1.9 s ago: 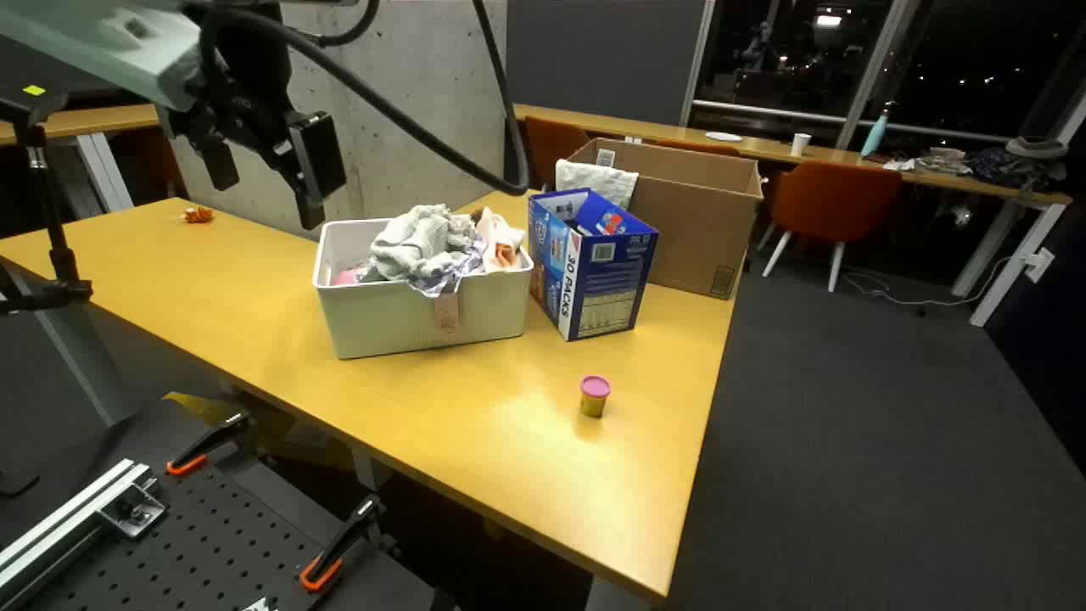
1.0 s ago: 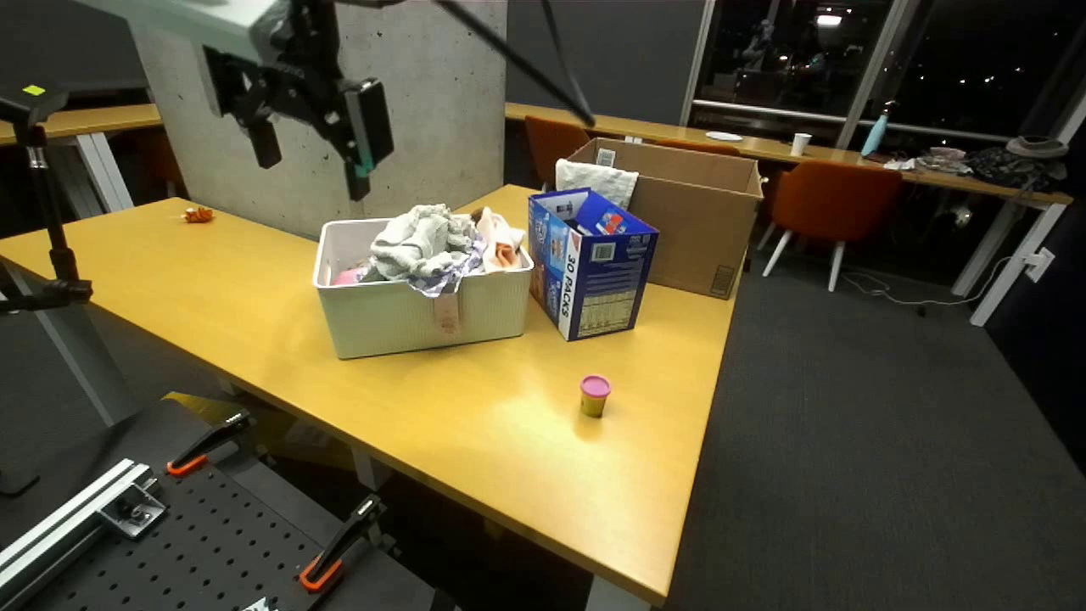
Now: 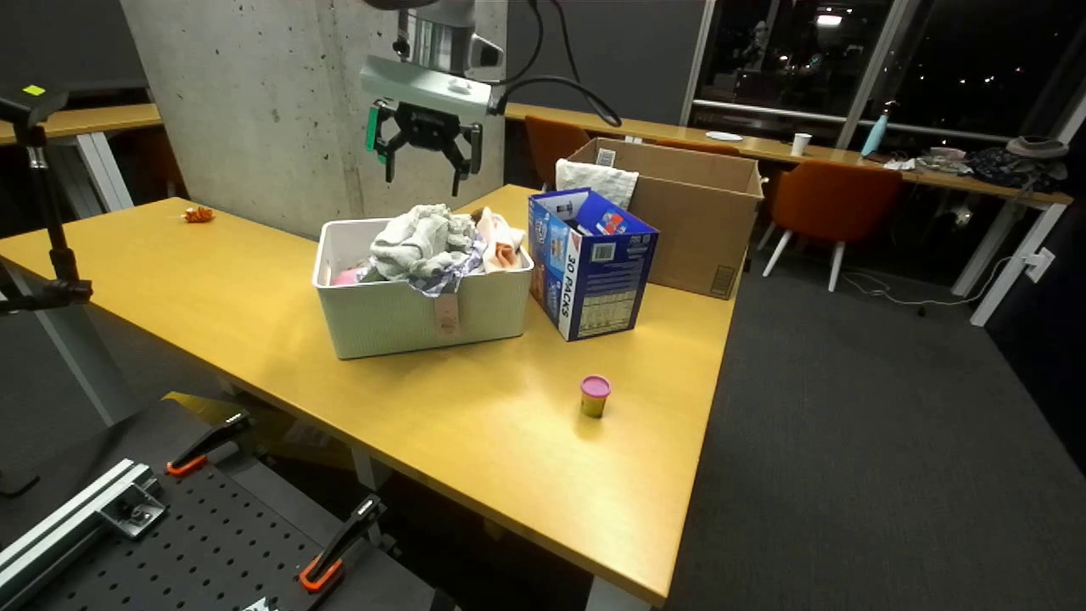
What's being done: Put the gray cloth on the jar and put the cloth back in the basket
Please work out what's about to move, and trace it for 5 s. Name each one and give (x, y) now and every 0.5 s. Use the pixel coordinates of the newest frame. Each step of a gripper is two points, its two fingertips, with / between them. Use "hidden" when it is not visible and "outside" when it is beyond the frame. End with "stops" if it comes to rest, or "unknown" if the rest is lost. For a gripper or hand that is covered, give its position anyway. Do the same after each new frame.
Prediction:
gray cloth: (419, 241) (419, 241) (419, 241) (420, 242) (421, 244) (422, 240) (423, 235) (434, 225) (485, 228) (523, 276) (549, 315)
gripper: (454, 194)/(394, 182) (469, 192)/(414, 182) (462, 220)/(413, 214) (459, 221)/(414, 219) (448, 221)/(430, 220) (447, 206)/(446, 206) (451, 193)/(450, 193) (481, 147)/(480, 147) (534, 120)/(533, 120) (558, 129)/(557, 129) (559, 180)/(558, 180)

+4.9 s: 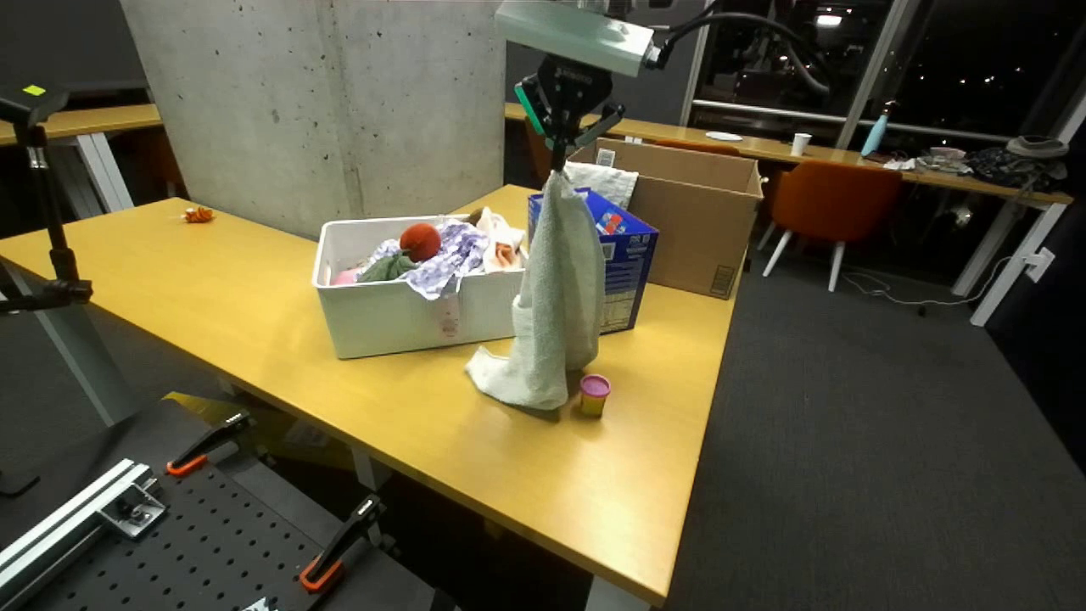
gray cloth: (548, 311) (553, 328) (558, 360) (562, 385) (563, 396) (564, 407) stops
gripper: (559, 169)/(558, 169) (565, 204)/(564, 203) (600, 218)/(598, 218) (622, 237)/(593, 225) (635, 239)/(571, 214) (620, 274)/(560, 248) (605, 314)/(548, 287) (603, 327)/(547, 299) (607, 350)/(554, 324) (601, 361)/(553, 338) (598, 391)/(552, 364)

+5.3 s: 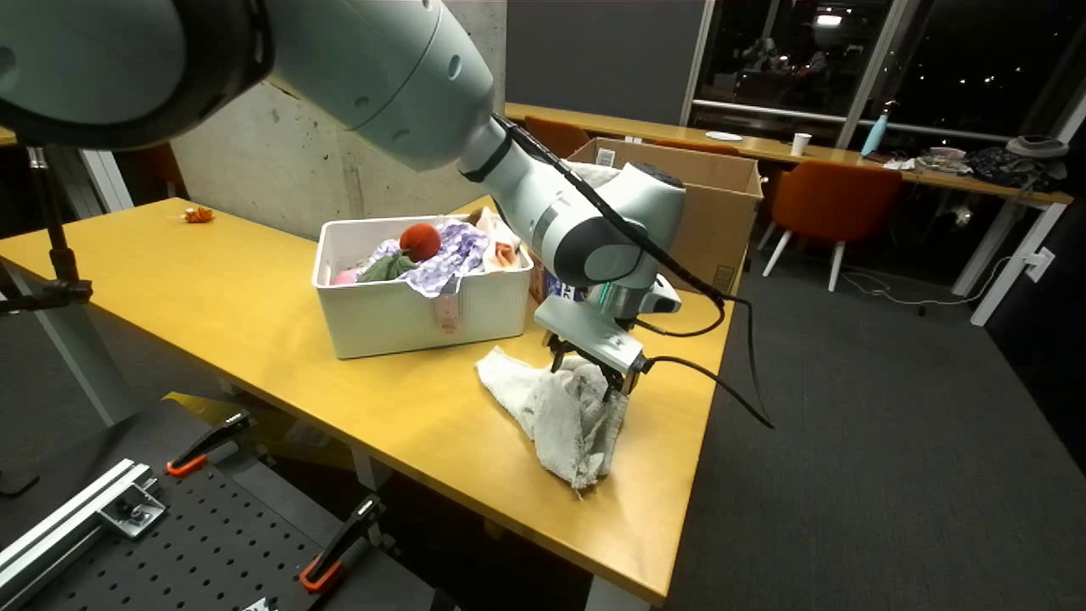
gray cloth: (563, 414) (562, 414) (558, 413) (556, 414) (552, 415) (549, 419) (547, 395) (525, 327) (479, 268) (454, 236) (431, 209)
gripper: (603, 401)/(557, 373) (612, 392)/(566, 366) (601, 403)/(558, 377) (602, 412)/(560, 384) (596, 413)/(563, 390) (584, 413)/(563, 396) (576, 375)/(555, 358) (549, 302)/(527, 291) (506, 225)/(483, 221) (463, 181)/(440, 181) (438, 142)/(415, 146)

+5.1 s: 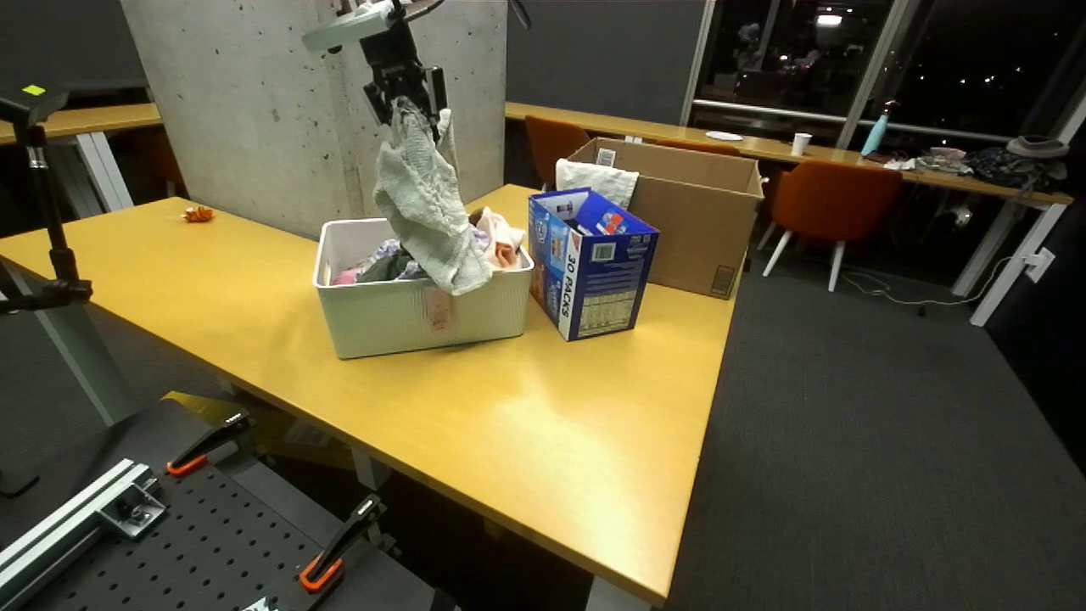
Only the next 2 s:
gray cloth: (428, 205) (437, 236) (441, 249) stops
gripper: (437, 142)/(414, 146) (457, 202)/(435, 205) (470, 247)/(448, 249) (478, 208)/(436, 211) (492, 197)/(450, 194)

